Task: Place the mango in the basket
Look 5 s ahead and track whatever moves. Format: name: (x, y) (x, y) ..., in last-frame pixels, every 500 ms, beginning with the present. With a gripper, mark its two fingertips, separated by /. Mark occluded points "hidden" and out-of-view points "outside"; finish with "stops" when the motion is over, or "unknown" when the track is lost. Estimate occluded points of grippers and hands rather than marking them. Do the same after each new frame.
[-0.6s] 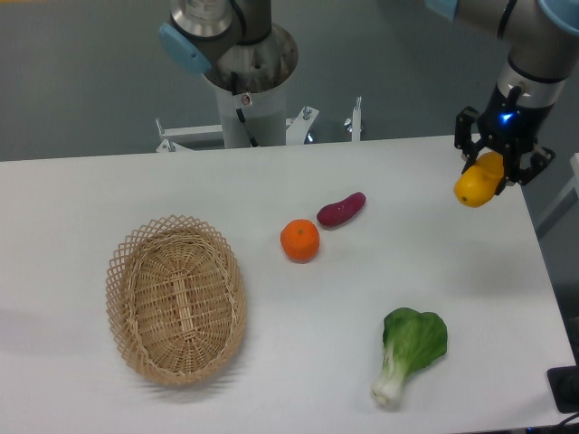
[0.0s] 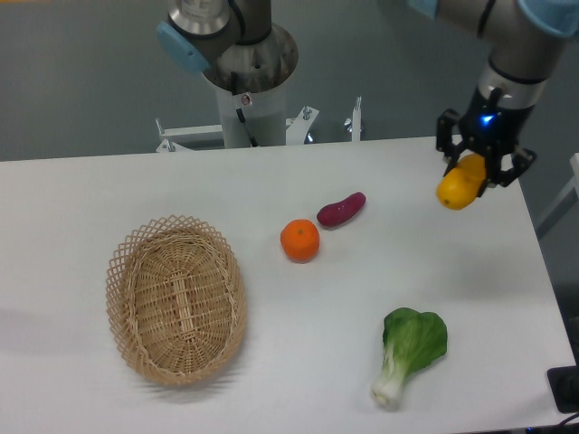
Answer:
yellow mango: (462, 182) (374, 225) (286, 269) (235, 285) (203, 295) (187, 303) (191, 307) stops
gripper: (481, 190)/(452, 174) (407, 230)/(377, 216) (302, 274)/(273, 262) (236, 301)/(209, 292) (205, 307)/(180, 299) (197, 313)/(166, 301) (205, 320)/(160, 304) (304, 300)/(249, 290) (394, 242)/(339, 226) (428, 218)/(373, 198) unknown

